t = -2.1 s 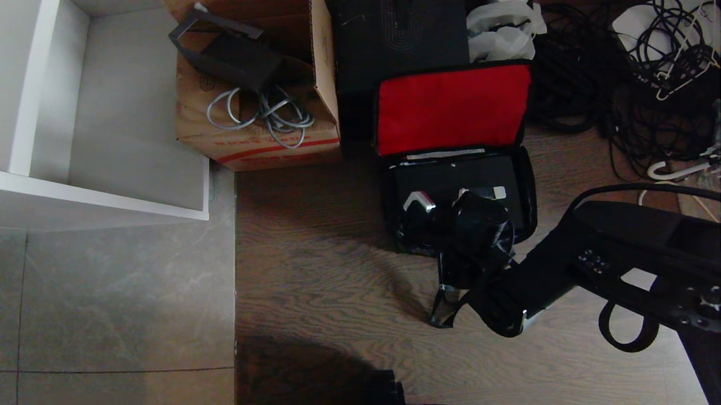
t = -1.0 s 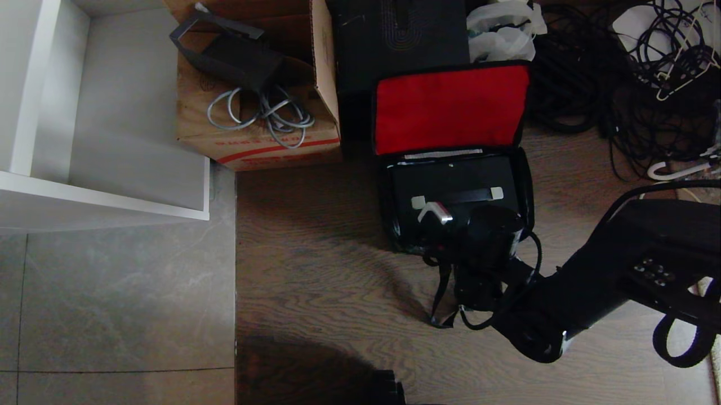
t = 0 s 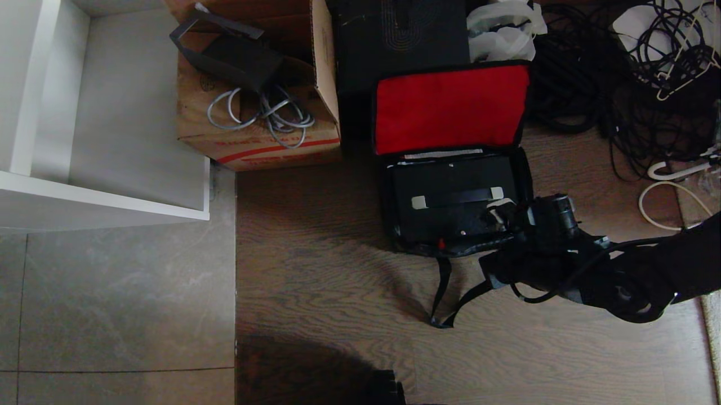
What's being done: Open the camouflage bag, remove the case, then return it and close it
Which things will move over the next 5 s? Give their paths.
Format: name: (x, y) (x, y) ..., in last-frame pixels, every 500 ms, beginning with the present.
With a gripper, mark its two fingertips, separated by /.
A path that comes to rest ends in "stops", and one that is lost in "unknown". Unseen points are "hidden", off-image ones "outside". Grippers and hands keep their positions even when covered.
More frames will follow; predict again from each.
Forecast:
robot's right gripper: (473, 253)/(503, 241) (455, 246)/(492, 230) (441, 257)/(471, 229) (438, 268)/(467, 235) (435, 272)/(462, 238) (443, 271)/(455, 256) (439, 286)/(439, 285) (439, 270)/(440, 269) (462, 251)/(471, 234) (472, 270)/(480, 230) (478, 280)/(486, 234)

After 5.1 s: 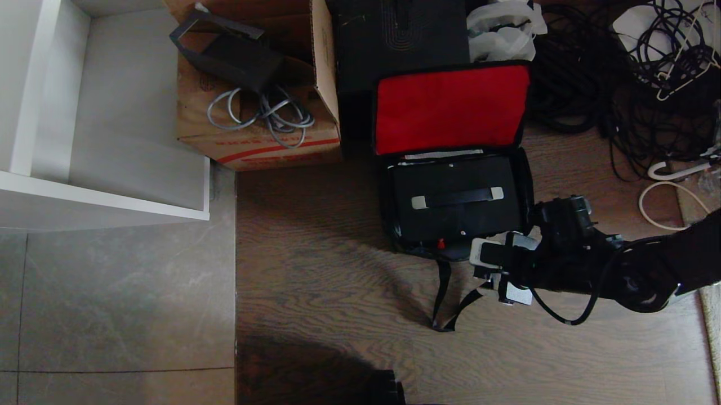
camouflage bag with red-lined lid: (453, 165) (453, 165) (453, 165) (454, 167) (466, 183) (468, 193) (464, 201) stops
black case with handle: (456, 201) (456, 201) (456, 201) (456, 203) (451, 220) (448, 232) (444, 241) stops
robot's right gripper: (477, 280)/(485, 234) (469, 276)/(479, 230) (468, 264)/(479, 230) (475, 258)/(475, 257) (445, 282)/(446, 281) (435, 290)/(436, 289) (436, 327)/(451, 302) (440, 307)/(466, 268) (447, 269)/(486, 234) (445, 262)/(483, 225) (444, 256)/(480, 218)

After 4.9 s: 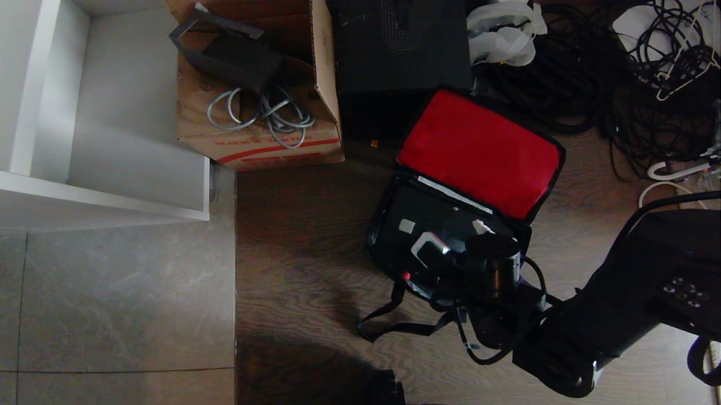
camouflage bag with red-lined lid: (463, 202) (463, 202) (463, 202) (463, 202) (463, 202) (462, 194) (461, 181) (460, 167) (460, 164) (460, 164) (458, 153)
black case with handle: (444, 242) (444, 242) (444, 242) (444, 242) (444, 242) (443, 234) (443, 221) (442, 208) (442, 206) (442, 205) (442, 196)
robot's right gripper: (442, 255)/(478, 218) (477, 272)/(522, 231) (525, 320)/(582, 282) (535, 316)/(597, 280) (535, 312)/(597, 276) (536, 309)/(600, 274) (536, 308)/(600, 273) (536, 308)/(600, 273) (535, 307)/(599, 272) stops

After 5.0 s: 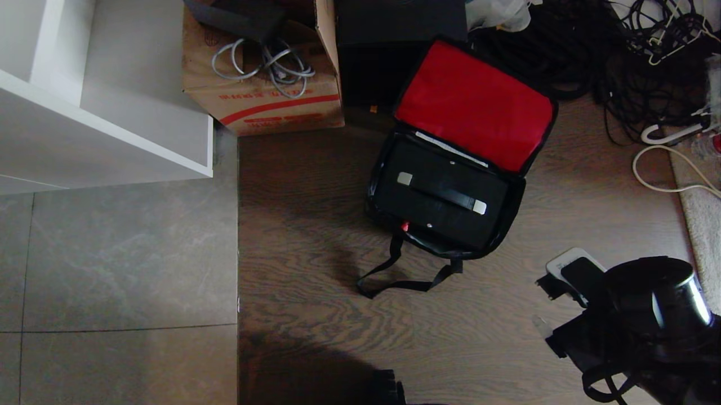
robot's right gripper: (532, 305)/(595, 270) (522, 284)/(582, 246) (468, 240)/(515, 200) (434, 237)/(471, 196) (442, 214)/(471, 173) (447, 214)/(478, 179) (450, 209)/(481, 179) (457, 192)/(491, 163) (464, 176)/(501, 150) (465, 178)/(487, 162) (472, 176)/(475, 173)

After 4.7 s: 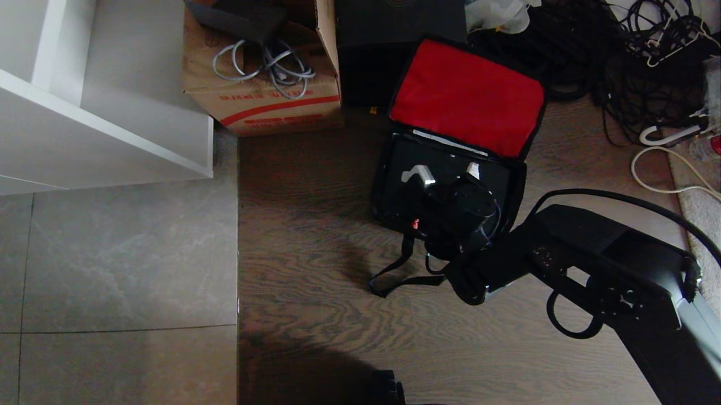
camouflage bag with red-lined lid: (456, 150) (459, 152) (449, 173) (443, 190) (441, 201) (444, 201) (444, 200) (444, 199) stops
black case with handle: (446, 189) (449, 192) (438, 211) (437, 214) (438, 215) (441, 215) (442, 212) (442, 210) (443, 206) stops
robot's right gripper: (466, 177)/(482, 165) (471, 180)/(474, 177) (459, 192)/(462, 190) (455, 198)/(458, 195) (459, 192)/(462, 190) (462, 201)/(464, 199) (440, 209)/(456, 191) (450, 201)/(470, 176) (457, 188)/(484, 160) (462, 188)/(488, 159) (469, 183)/(480, 171)

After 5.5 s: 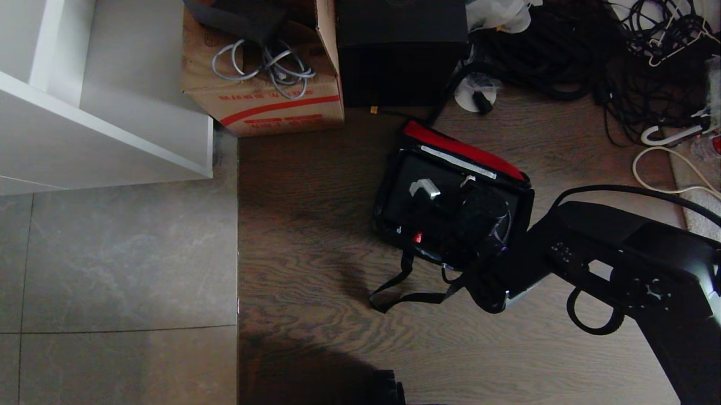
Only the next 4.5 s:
camouflage bag with red-lined lid: (453, 196) (462, 195) (468, 187) (469, 184) (465, 185) (461, 187) (455, 199) (448, 202) stops
black case with handle: (451, 202) (460, 196) (471, 179) (477, 169) (476, 167) (471, 168) (466, 179) (459, 182) stops
robot's right gripper: (474, 179)/(477, 176) (481, 167)/(484, 163) (493, 146)/(497, 142) (505, 129)/(510, 124) (499, 134)/(505, 130) (498, 132)/(504, 127) (492, 149)/(498, 144) (479, 149)/(485, 145) stops

